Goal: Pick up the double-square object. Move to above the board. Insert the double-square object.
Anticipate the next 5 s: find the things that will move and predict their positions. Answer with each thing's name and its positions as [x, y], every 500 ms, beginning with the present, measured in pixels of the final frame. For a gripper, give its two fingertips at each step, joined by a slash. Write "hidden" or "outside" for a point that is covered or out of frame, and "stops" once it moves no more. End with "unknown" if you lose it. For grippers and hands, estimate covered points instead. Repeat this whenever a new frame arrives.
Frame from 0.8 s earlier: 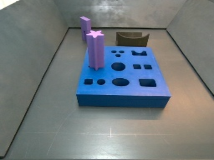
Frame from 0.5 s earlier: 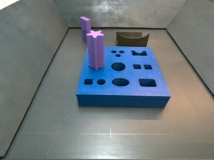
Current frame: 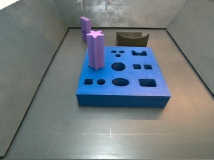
purple double-square peg: [86, 30] [86, 30] [86, 30] [85, 30] [86, 29] [83, 23] [79, 14] [75, 3] [71, 0] hidden hidden
gripper: [106, 11]/[85, 12] [94, 22]/[75, 24] [90, 27]/[82, 27] [89, 27]/[80, 28] [90, 26]/[82, 27] [87, 20]/[79, 21] [84, 10]/[75, 11] outside outside outside outside

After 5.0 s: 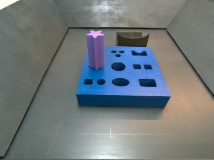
purple double-square peg: hidden hidden hidden hidden hidden [121, 2] [123, 10] [124, 22] [130, 35] [138, 48] [143, 51]
gripper: outside outside outside outside outside outside [135, 6]/[122, 2] [135, 20]/[127, 14] [137, 39]/[134, 32] [145, 52]/[143, 45] [151, 54]/[149, 47]

